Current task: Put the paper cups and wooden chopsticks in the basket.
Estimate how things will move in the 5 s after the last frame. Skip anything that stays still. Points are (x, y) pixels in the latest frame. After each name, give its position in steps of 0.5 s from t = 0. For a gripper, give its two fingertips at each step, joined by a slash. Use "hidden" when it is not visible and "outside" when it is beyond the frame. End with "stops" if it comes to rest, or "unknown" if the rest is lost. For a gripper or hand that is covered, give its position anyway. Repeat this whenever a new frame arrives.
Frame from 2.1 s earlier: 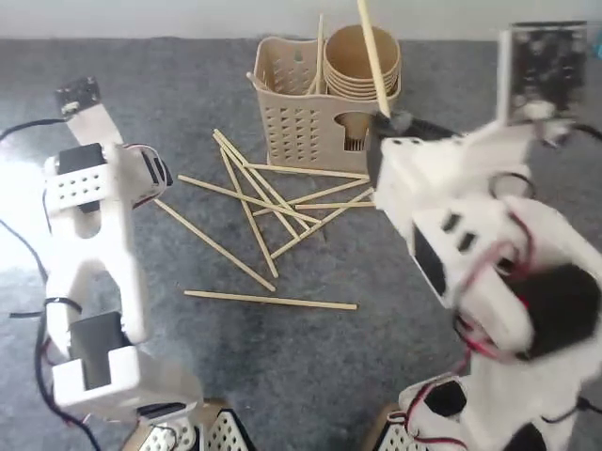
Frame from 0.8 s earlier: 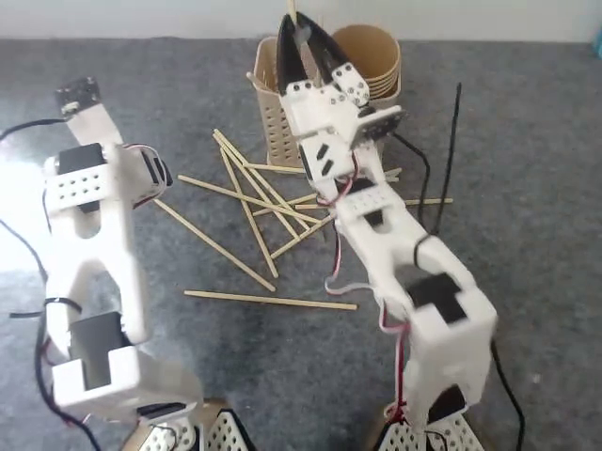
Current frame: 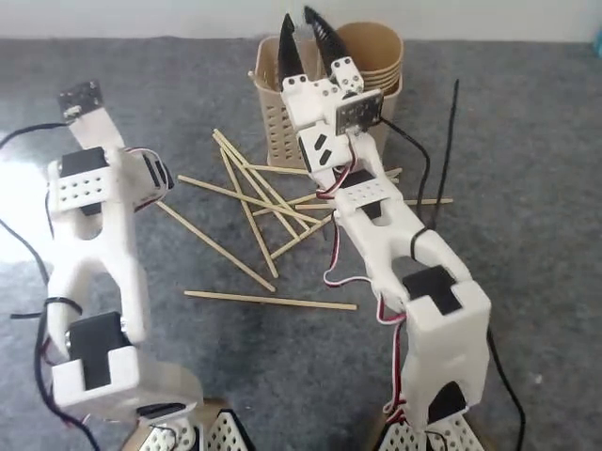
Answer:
wooden chopstick: (210, 241) (210, 241) (210, 241) (210, 241) (208, 243) (201, 250) (180, 229) (178, 165) (226, 111) (274, 58) (287, 57)
left gripper: (133, 198)/(167, 185) (141, 203)/(176, 192) (173, 227)/(214, 224) (174, 235)/(211, 227) (176, 240)/(205, 231) (181, 241)/(197, 237) (172, 222)/(182, 219) (172, 167)/(184, 164) (218, 102)/(232, 101) (264, 37)/(280, 39) (220, 26)/(250, 25)
right gripper: (287, 13)/(307, 7) (279, 24)/(303, 14) (332, 133)/(357, 124) (316, 227)/(341, 214) (306, 285)/(330, 270) (305, 287)/(329, 272) (302, 294)/(327, 279) (298, 307)/(321, 290) (294, 312)/(316, 293) (290, 317)/(311, 295) (288, 315)/(309, 294)

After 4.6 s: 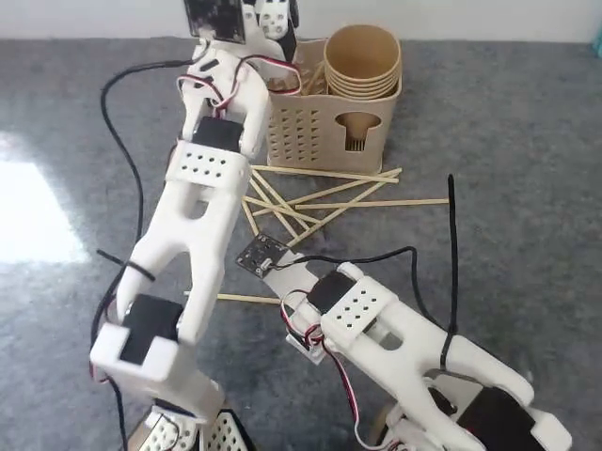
wooden chopstick: (284, 47) (288, 59) (292, 71) (295, 81) stops
wooden chopstick: (271, 300) (271, 300) (271, 300) (271, 300) (271, 300) (271, 300) (271, 298) (272, 288) (267, 273) (256, 173) (325, 41)
left gripper: (273, 23)/(290, 26) (207, 27)/(240, 25) (140, 31)/(190, 24) (85, 55)/(145, 43) (72, 162)/(123, 141) (47, 239)/(89, 211) (19, 254)/(59, 222) (20, 255)/(60, 224) (25, 259)/(65, 228) (28, 260)/(69, 230) (38, 261)/(77, 231)
right gripper: (290, 318)/(310, 296) (288, 315)/(308, 294) (286, 312)/(306, 291) (282, 309)/(303, 288) (272, 303)/(292, 283) (264, 300)/(284, 282) (269, 304)/(284, 289) (273, 291)/(279, 285) (272, 278)/(279, 272) (274, 193)/(284, 188) (320, 32)/(330, 31)

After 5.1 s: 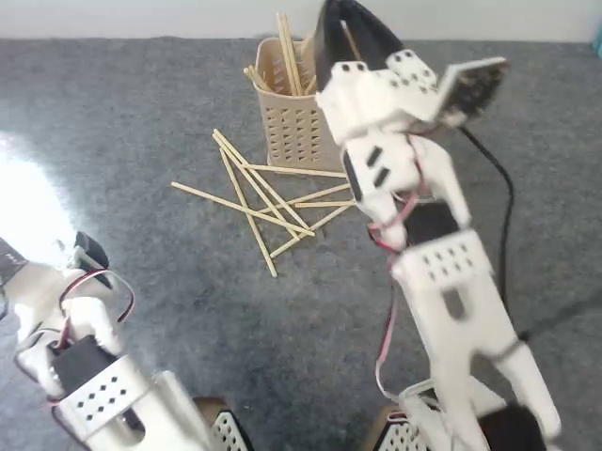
wooden chopstick: (293, 83) (293, 83) (293, 83) (293, 83) (293, 83) (293, 83) (294, 81) (296, 73) (296, 68) (293, 76) (292, 81)
wooden chopstick: (296, 82) (296, 82) (296, 82) (296, 82) (296, 82) (296, 82) (297, 80) (298, 71) (298, 66) (295, 75) (294, 80)
wooden chopstick: (339, 14) (322, 38) (281, 83) (278, 85) (278, 85) (278, 85) (278, 83) (280, 78) (282, 77) (282, 81) (281, 83)
stack of brown paper cups: (362, 68) (362, 68) (362, 68) (362, 68) (362, 68) (362, 68) (362, 66) (363, 55) (364, 49) (360, 57) (358, 60)
left gripper: (39, 261)/(79, 231) (39, 261)/(79, 231) (44, 259)/(85, 229) (47, 259)/(89, 229) (50, 260)/(91, 230) (63, 263)/(100, 234) (66, 263)/(102, 235) (65, 262)/(100, 233) (64, 261)/(100, 232) (64, 261)/(100, 232) (38, 265)/(71, 237)
right gripper: (329, 0)/(340, 0) (318, 0)/(328, 0) (311, 6)/(338, 5) (309, 78)/(342, 73) (313, 186)/(343, 174) (336, 213)/(363, 198) (349, 208)/(373, 194) (356, 201)/(376, 188) (357, 199)/(376, 186) (339, 191)/(361, 179) (295, 212)/(318, 197)

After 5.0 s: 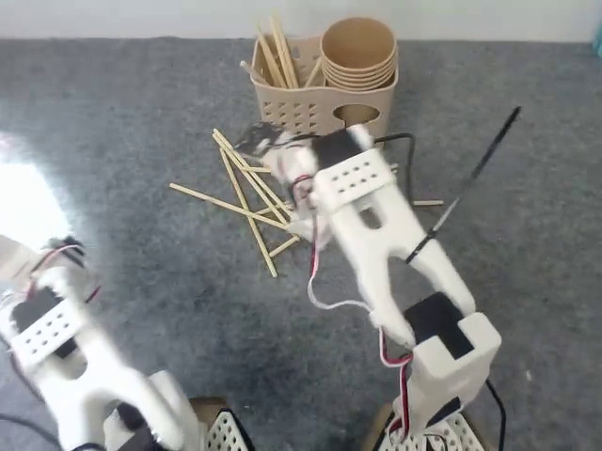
wooden chopstick: (241, 210) (241, 210) (241, 210) (233, 220) (227, 232) (239, 231) (240, 251) (239, 257) stops
wooden chopstick: (248, 212) (248, 212) (248, 212) (234, 222) (219, 235) stops
wooden chopstick: (262, 179) (262, 179) (262, 179) (247, 197) (221, 212) (211, 170) (245, 80) (289, 32) (308, 25) (297, 59) (288, 74)
wooden chopstick: (256, 187) (256, 187) (256, 187) (244, 204) (217, 216) (206, 173) (241, 86) (285, 36) (304, 28) (293, 62) (285, 77)
left gripper: (38, 265)/(71, 237) outside outside outside outside outside outside outside outside outside (62, 237)/(97, 216)
right gripper: (295, 212)/(318, 197) (267, 218)/(291, 200) (257, 221)/(280, 203) (251, 227)/(268, 214) (243, 235)/(253, 226) (244, 208)/(254, 200) (260, 118)/(273, 111) (279, 39)/(295, 34) (299, 10)/(313, 9) (283, 19)/(304, 14) (292, 29)/(317, 24)

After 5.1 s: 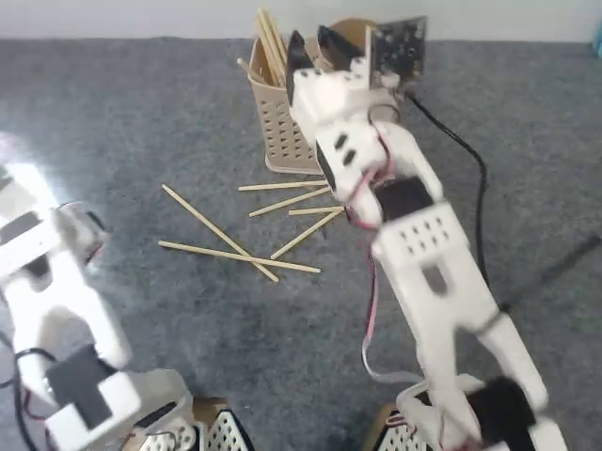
wooden chopstick: (239, 257) (239, 257) (239, 257) (239, 257) (239, 258) (226, 270) (201, 272) (192, 237) (173, 154) (206, 71) (280, 9)
wooden chopstick: (220, 233) (220, 233) (220, 233) (220, 233) (219, 235) (206, 244) (190, 246) (191, 227) (192, 220) stops
left gripper: (62, 237)/(97, 216) (155, 231)/(194, 216) (172, 240)/(213, 227) (184, 244)/(225, 232) (187, 247)/(229, 235) (188, 254)/(218, 247) (184, 236)/(194, 232) (175, 191)/(185, 187) (158, 120)/(169, 116) (193, 54)/(204, 51) (266, 2)/(277, 2)
right gripper: (295, 30)/(321, 25) (311, 134)/(339, 128) (316, 171)/(342, 165) (317, 195)/(342, 190) (312, 201)/(337, 195) (310, 203)/(336, 196) (311, 212)/(336, 205) (311, 236)/(337, 228) (309, 243)/(334, 235) stops

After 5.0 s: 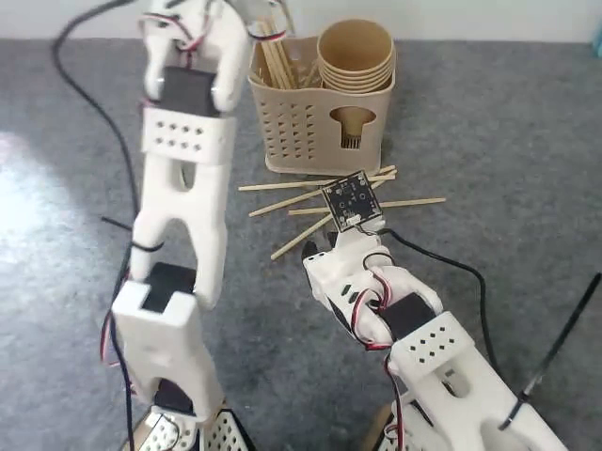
wooden chopstick: (280, 9) (284, 52) (286, 71) stops
wooden chopstick: (192, 221) (192, 221) (192, 221) (192, 221) (192, 221) (192, 221) (192, 221) (192, 221) (193, 199) (196, 162) (199, 125)
left gripper: (266, 2)/(277, 2) (275, 9)/(286, 9) (268, 8)/(301, 4) (262, 3)/(301, 0) (218, 0)/(268, 0) (155, 5)/(212, 0) (172, 135)/(238, 120) (169, 195)/(209, 184) (179, 196)/(205, 189) (187, 157)/(207, 152) (194, 119)/(209, 115)
right gripper: (308, 241)/(332, 233) (308, 241)/(332, 233) (308, 241)/(332, 233) (308, 241)/(332, 233) (308, 241)/(332, 233) (308, 241)/(332, 233) (318, 235)/(342, 227) stops

